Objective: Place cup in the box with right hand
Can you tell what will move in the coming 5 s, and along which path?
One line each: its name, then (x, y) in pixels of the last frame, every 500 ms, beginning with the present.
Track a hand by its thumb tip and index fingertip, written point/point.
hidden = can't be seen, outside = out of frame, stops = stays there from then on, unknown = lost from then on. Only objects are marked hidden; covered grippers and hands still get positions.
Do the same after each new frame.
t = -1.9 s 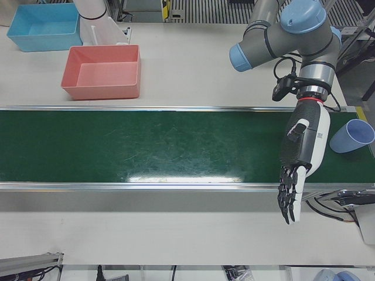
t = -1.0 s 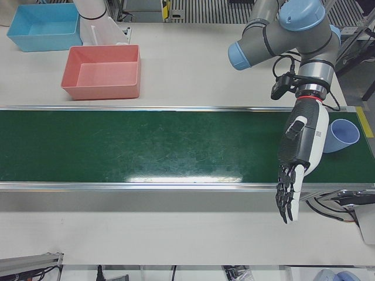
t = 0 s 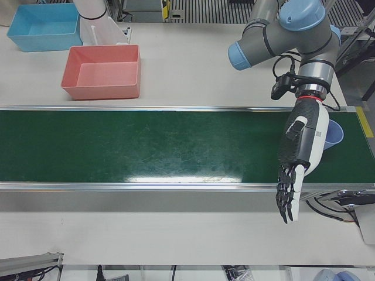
blue plastic cup: (323, 135) (316, 135) (308, 135) (300, 135) (292, 135) (284, 135) (276, 135) (269, 135) (262, 135) (254, 135) (247, 135)

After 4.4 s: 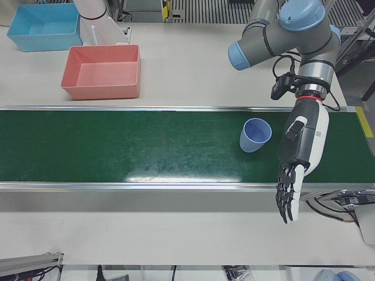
blue plastic cup: (255, 135) (248, 135) (241, 135) (233, 135) (225, 135) (217, 135) (210, 135) (202, 135) (194, 135) (186, 134) (178, 134)

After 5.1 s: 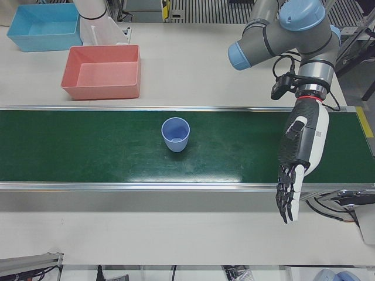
blue plastic cup: (176, 134) (168, 134) (159, 134) (152, 134) (144, 134) (136, 134) (128, 134) (120, 134) (113, 134) (105, 134) (97, 133)

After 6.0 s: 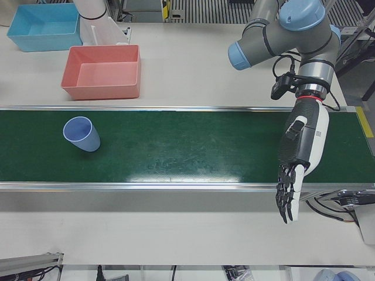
blue plastic cup: (81, 133) (74, 133) (66, 133) (58, 133) (51, 133) (43, 133) (35, 133) (28, 133) (20, 133) (13, 134) (9, 135)

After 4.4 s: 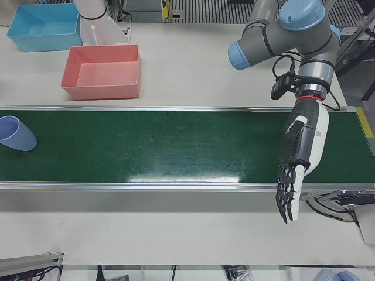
blue plastic cup: (13, 133) (9, 134) (5, 135) (0, 136) (0, 138) (0, 141) hidden hidden hidden hidden hidden

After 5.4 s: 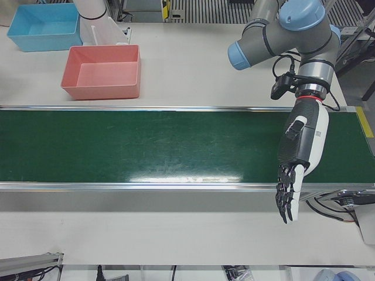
blue plastic cup: hidden hidden hidden hidden (51, 54) (71, 64) (91, 75) (87, 71) (84, 67) stops
left robot hand: outside outside outside outside (45, 42)/(54, 52) (64, 48)/(72, 61) (83, 53)/(92, 71) (65, 52)/(65, 63) (47, 50)/(40, 56) outside outside

